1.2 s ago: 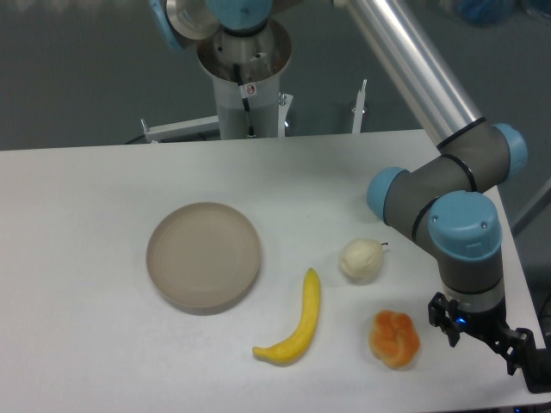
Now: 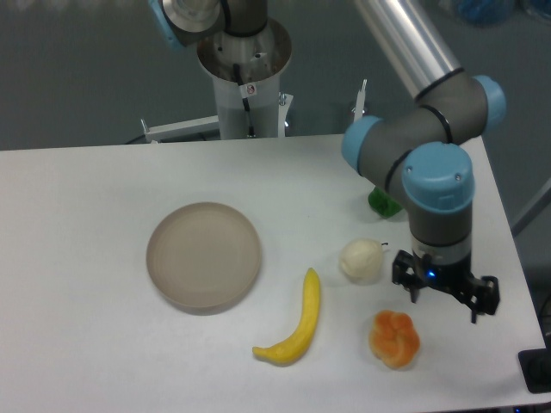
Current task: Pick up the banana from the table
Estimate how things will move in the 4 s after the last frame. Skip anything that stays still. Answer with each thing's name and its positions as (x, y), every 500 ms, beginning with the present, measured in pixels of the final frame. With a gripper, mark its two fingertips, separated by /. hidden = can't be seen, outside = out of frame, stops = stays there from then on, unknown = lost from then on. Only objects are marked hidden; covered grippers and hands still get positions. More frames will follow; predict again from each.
yellow banana: (299, 326) (299, 326) (299, 326) (299, 326) (299, 326) (302, 326) (311, 324) (355, 307) (394, 294)
gripper: (473, 315)/(418, 296) (395, 314)/(343, 301) (347, 320)/(301, 304) (338, 329)/(294, 312) (324, 330)/(285, 315) (317, 329)/(293, 320) (318, 330)/(302, 324) (379, 314)/(362, 308) (420, 300)/(402, 293)

